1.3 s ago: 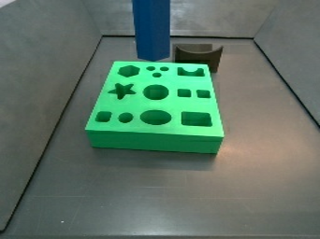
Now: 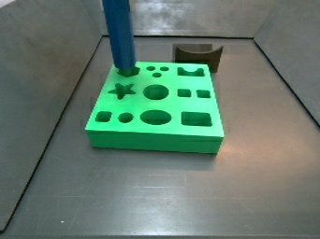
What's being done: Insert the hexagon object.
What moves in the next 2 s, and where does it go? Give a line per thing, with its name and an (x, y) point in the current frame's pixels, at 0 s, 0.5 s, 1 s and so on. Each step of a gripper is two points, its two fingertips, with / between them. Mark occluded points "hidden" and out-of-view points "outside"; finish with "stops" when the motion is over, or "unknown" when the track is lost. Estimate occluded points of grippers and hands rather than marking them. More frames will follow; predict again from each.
blue hexagonal peg: (119, 27) (124, 35) (123, 38) (120, 46) (120, 56)
gripper: (127, 8)/(108, 8) (133, 18)/(115, 18) (132, 18)/(113, 18) (128, 30)/(110, 29) (128, 46)/(111, 46)

